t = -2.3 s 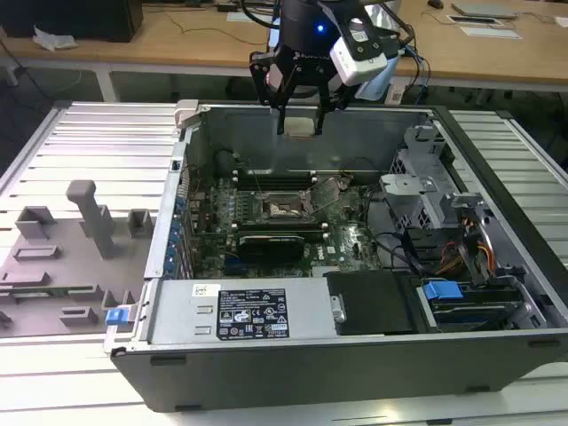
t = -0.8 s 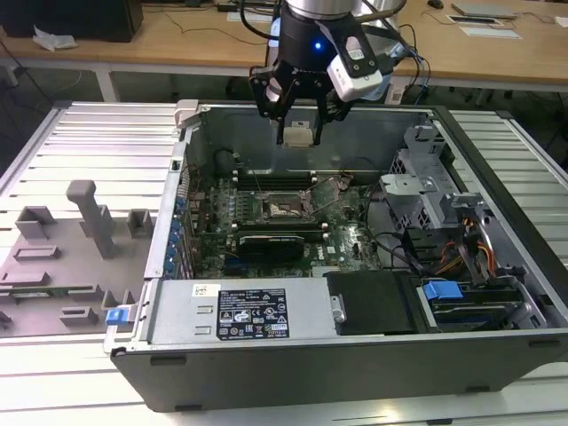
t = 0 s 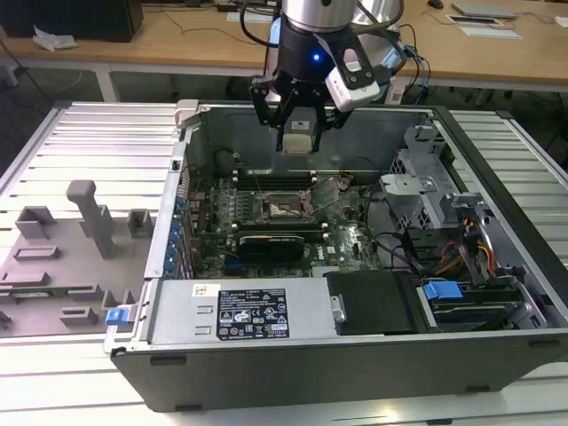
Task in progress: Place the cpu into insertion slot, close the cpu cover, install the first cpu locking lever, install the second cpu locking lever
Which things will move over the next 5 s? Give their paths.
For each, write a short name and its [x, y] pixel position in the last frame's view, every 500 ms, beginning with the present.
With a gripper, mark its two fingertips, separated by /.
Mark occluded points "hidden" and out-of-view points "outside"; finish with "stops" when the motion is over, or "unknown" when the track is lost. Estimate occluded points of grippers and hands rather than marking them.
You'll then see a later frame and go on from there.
silver square CPU: [297, 145] [297, 146] [297, 147] [296, 149] [296, 151] [295, 155] [295, 157] [296, 159] stops
gripper: [312, 149]/[282, 147] [311, 150]/[281, 149] [311, 151]/[281, 150] [311, 153]/[281, 152] [310, 155]/[281, 153] [309, 159]/[280, 158] [310, 163]/[281, 159] [311, 166]/[283, 159] [311, 168]/[284, 159] stops

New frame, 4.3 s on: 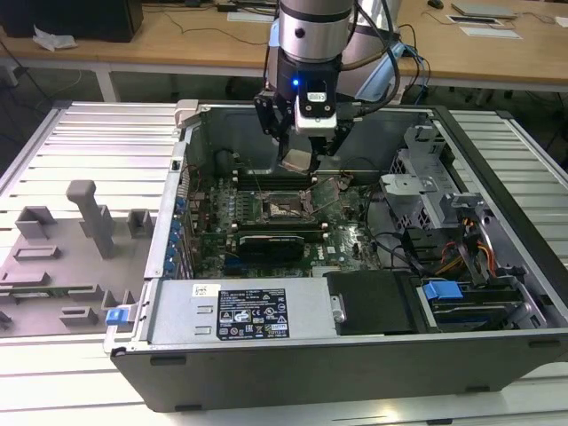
silver square CPU: [297, 162] [298, 163] [298, 164] [298, 166] [298, 167] [298, 169] [298, 174] [298, 179] [296, 184] [292, 188] [289, 193]
gripper: [311, 169]/[285, 159] [312, 170]/[287, 159] [312, 172]/[289, 159] [312, 173]/[290, 159] [311, 175]/[293, 159] [310, 178]/[295, 161] [309, 184]/[297, 166] [306, 192]/[300, 173] [300, 195]/[295, 176] [296, 200]/[293, 181] [290, 204]/[288, 185]

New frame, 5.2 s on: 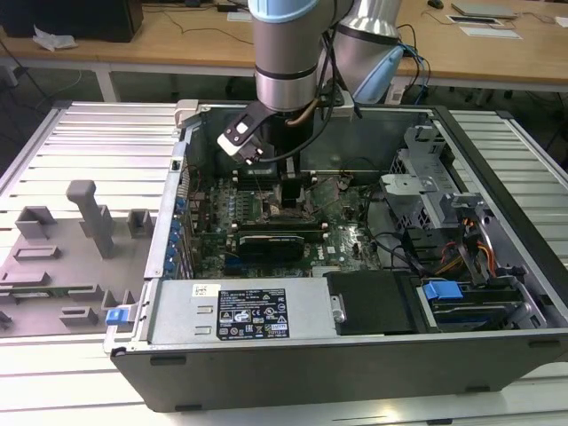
gripper: [289, 205]/[286, 186] [286, 207]/[284, 188] [285, 211]/[283, 193] stops

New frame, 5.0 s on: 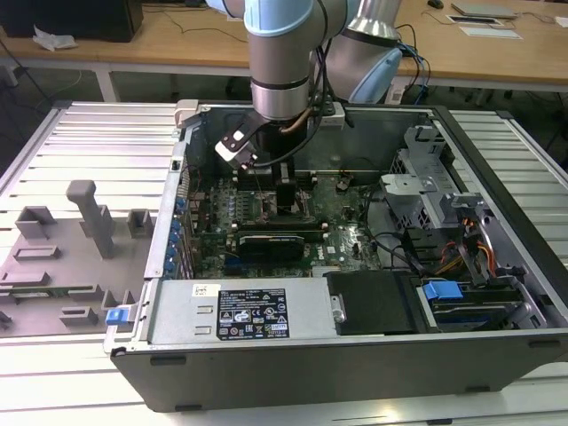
gripper: [284, 213]/[282, 193] [287, 213]/[285, 193] [294, 213]/[291, 193] [298, 213]/[295, 193] [303, 213]/[299, 193] [303, 211]/[300, 190] [304, 206]/[300, 186] [303, 205]/[300, 188] [302, 201]/[301, 193] [302, 197]/[302, 196] [300, 196]/[300, 196]

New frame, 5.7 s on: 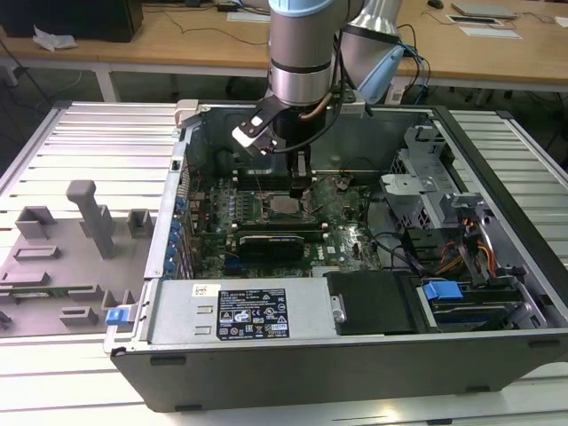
gripper: [296, 195]/[296, 195] [297, 188]/[297, 188] [295, 186]/[295, 186] [292, 186]/[292, 186] [292, 185]/[292, 185] [292, 185]/[292, 185] [292, 184]/[292, 184] [296, 183]/[296, 182] [300, 182]/[300, 182] [306, 182]/[306, 182] [314, 182]/[314, 182]

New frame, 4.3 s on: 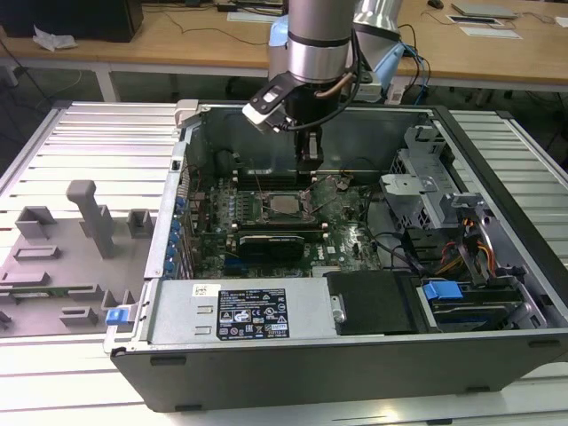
gripper: [302, 182]/[302, 182] [310, 182]/[310, 182] [319, 182]/[319, 182] [325, 182]/[325, 182] [339, 183]/[339, 182] [343, 183]/[343, 182] [345, 184]/[345, 183] [345, 184]/[345, 183] [344, 186]/[344, 186] [343, 187]/[342, 187] [332, 186]/[332, 186]

